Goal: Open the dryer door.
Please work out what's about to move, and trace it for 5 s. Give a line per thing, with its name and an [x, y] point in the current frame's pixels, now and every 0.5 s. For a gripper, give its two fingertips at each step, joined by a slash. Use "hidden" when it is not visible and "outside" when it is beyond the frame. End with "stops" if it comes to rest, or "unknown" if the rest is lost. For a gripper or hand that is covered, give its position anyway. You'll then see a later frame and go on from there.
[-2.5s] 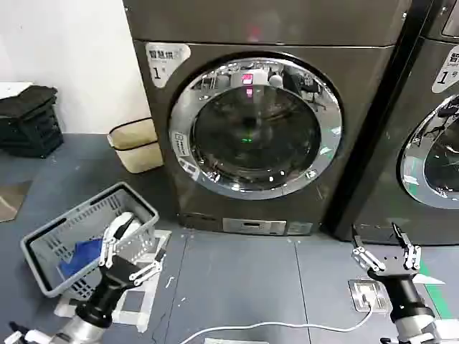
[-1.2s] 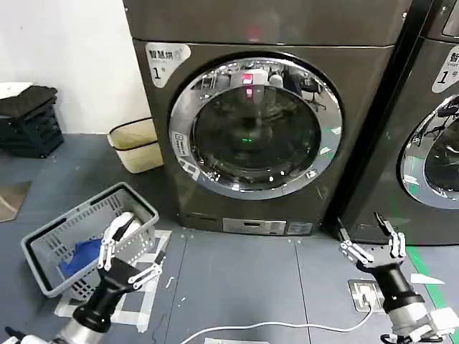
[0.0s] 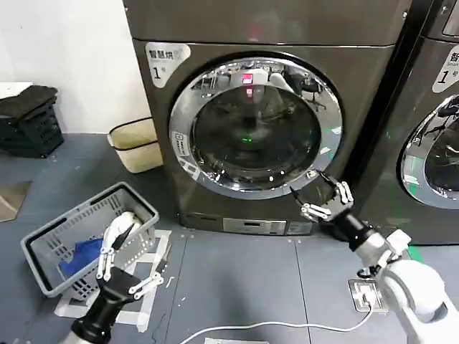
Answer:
right gripper: [290, 186]/[317, 170] [274, 177]/[300, 161] [261, 170]/[284, 154] [248, 166]/[271, 150] [236, 164]/[258, 146] [224, 162]/[245, 143] [214, 161]/[234, 141] [204, 158]/[223, 139] [196, 158]/[215, 138] [187, 158]/[206, 139] [179, 158]/[198, 140]

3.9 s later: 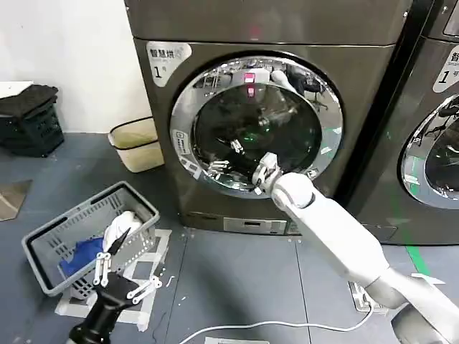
round chrome and glass dryer door: [256, 128] [256, 128] [256, 128] [256, 128] [254, 132] [253, 138] [251, 146] [243, 155] [245, 161] [254, 163] [260, 165]
left gripper: [130, 227]/[168, 246] [130, 227]/[167, 245] [129, 227]/[167, 244] [129, 226]/[166, 244] [130, 224]/[165, 241] [123, 215]/[159, 236] [96, 196]/[131, 213] [90, 166]/[125, 178] [101, 145]/[133, 162] [126, 143]/[155, 162] [149, 141]/[175, 161]
right gripper: [197, 158]/[217, 138] [189, 158]/[208, 139] [181, 158]/[199, 139] [172, 159]/[191, 141] [168, 171]/[186, 149] [169, 191]/[189, 166] [168, 209]/[188, 178] [171, 232]/[188, 195] [184, 248]/[192, 203] [197, 249]/[199, 203] [212, 246]/[211, 200]

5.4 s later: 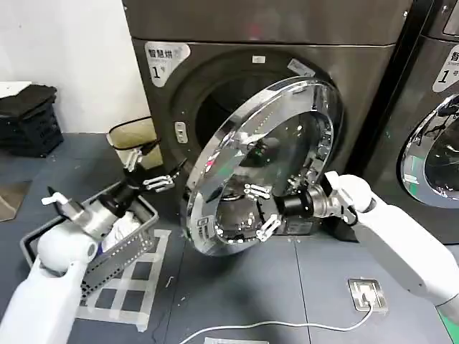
round chrome and glass dryer door: [261, 166] [263, 169] [272, 177] [306, 196] [360, 215] [400, 218] [422, 213] [431, 202] [437, 192] stops
left gripper: [162, 138]/[187, 159] [189, 139]/[213, 167] [221, 143]/[242, 177] [264, 155]/[281, 190] [306, 167]/[322, 201] [336, 172]/[360, 205] [364, 169]/[383, 204] [373, 167]/[393, 201] [370, 169]/[393, 202] [336, 188]/[358, 222] [270, 193]/[293, 221]
right gripper: [227, 239]/[222, 199] [268, 249]/[263, 205] [314, 257]/[312, 209] [394, 282]/[392, 233] outside outside outside outside outside outside outside

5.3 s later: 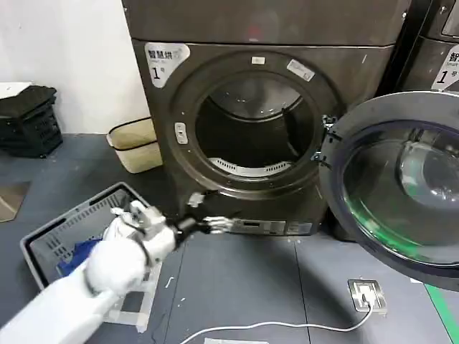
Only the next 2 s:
left gripper: [219, 191]/[242, 212] [153, 214]/[162, 221] [128, 216]/[131, 226] [84, 217]/[95, 216] [59, 222]/[74, 212]

